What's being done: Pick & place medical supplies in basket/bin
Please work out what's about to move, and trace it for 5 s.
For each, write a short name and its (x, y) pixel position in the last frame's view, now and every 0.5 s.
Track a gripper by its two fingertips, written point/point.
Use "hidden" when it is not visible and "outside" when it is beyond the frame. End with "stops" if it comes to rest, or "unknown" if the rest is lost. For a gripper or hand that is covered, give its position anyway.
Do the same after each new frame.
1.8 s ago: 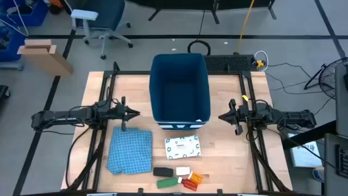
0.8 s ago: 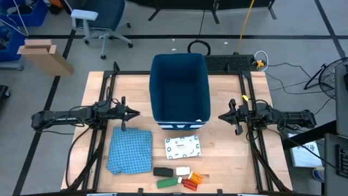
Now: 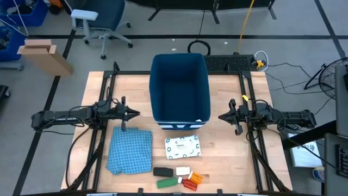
robot's left gripper: (140, 113)/(140, 114) (140, 113)/(140, 114) (140, 113)/(140, 114) (140, 113)/(140, 114) (140, 112)/(140, 114) (140, 109)/(140, 111) (147, 112)/(148, 114) (160, 136)/(160, 138) (167, 146)/(164, 150) (171, 145)/(167, 149) (172, 147)/(171, 149)

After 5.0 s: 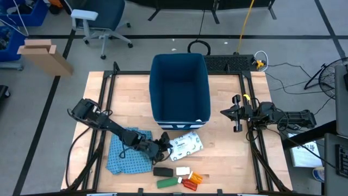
white gauze packet with blue print: (184, 146) (166, 161) (152, 139) (142, 130) (135, 117) (159, 101) (184, 97) (191, 108) (189, 113) (188, 114) (182, 115)
robot's left gripper: (172, 147)/(171, 149) (165, 156)/(165, 156) (143, 136)/(143, 136) (131, 124)/(131, 124) (116, 111)/(116, 111) (152, 85)/(152, 85) (187, 83)/(187, 83) (194, 103)/(194, 103) (192, 109)/(192, 109) (191, 111)/(191, 112) (182, 83)/(181, 93)

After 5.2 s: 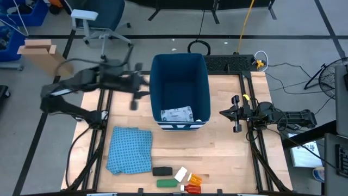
orange pill bottle: (195, 179) (195, 179) (195, 179) (195, 179) (195, 179) (195, 179) (195, 179) (195, 179) (195, 179) (195, 179) (196, 171)
robot's left gripper: (157, 88)/(156, 93) (143, 115)/(143, 116) (144, 118)/(144, 118) (143, 116)/(143, 117) (143, 116)/(143, 117) (143, 117)/(143, 118) stops
robot's right gripper: (220, 114)/(220, 114) (220, 114)/(220, 114) (219, 114)/(219, 114) (220, 120)/(220, 120) (203, 145)/(203, 145) (191, 171)/(191, 170) (186, 183)/(187, 173) (191, 185)/(194, 175) (192, 183)/(195, 174) (193, 179)/(195, 174) (193, 171)/(194, 165)

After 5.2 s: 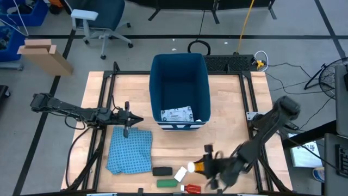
orange pill bottle: (196, 167) (213, 148) (212, 131) (192, 96) (175, 74) (168, 85) (170, 85) (172, 85) stops
robot's left gripper: (144, 119)/(144, 120) (144, 119)/(144, 120) (143, 117)/(143, 118) (143, 113)/(143, 114) (143, 111)/(143, 112) (143, 111)/(143, 112) (142, 110)/(143, 111) (142, 110)/(143, 111) (142, 107)/(142, 108) stops
robot's right gripper: (196, 171)/(195, 164) (214, 151)/(211, 145) (212, 132)/(211, 126) (192, 79)/(192, 73) (171, 77)/(171, 72) (168, 91)/(168, 87) (172, 97)/(172, 93) (169, 88)/(170, 80) (179, 75)/(180, 65) (212, 101)/(212, 100) (215, 116)/(215, 116)

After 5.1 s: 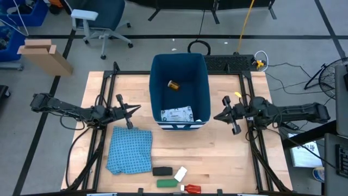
black bandage roll: (163, 171) (163, 171) (163, 171) (163, 171) (163, 171) (162, 171) (157, 159) (144, 139) (142, 107) (166, 88) (191, 91)
robot's left gripper: (141, 106)/(141, 107) (145, 116)/(145, 117) (156, 158)/(156, 159) (158, 163)/(154, 173) (162, 166)/(156, 178) (159, 170)/(157, 175) (158, 156)/(156, 159) (142, 140)/(141, 144) (137, 114)/(137, 117) (167, 79)/(168, 82) (187, 96)/(187, 98)

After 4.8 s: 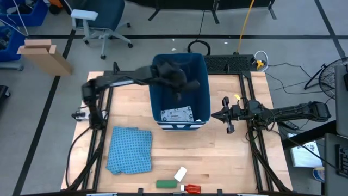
black bandage roll: (190, 86) (192, 97) (188, 97) (187, 94) stops
robot's left gripper: (185, 87)/(185, 90) (189, 99)/(189, 101) (187, 96)/(187, 103) (164, 83)/(164, 91) (140, 104)/(140, 104) (143, 113)/(143, 114) stops
robot's right gripper: (211, 115)/(211, 115) (211, 115)/(211, 115) (211, 115)/(211, 115) (212, 114)/(212, 114) (212, 114)/(212, 114) (212, 114)/(212, 114) (215, 117)/(215, 117) (193, 143)/(192, 137) (182, 163)/(177, 152) (188, 174)/(181, 165) (187, 173)/(180, 166)

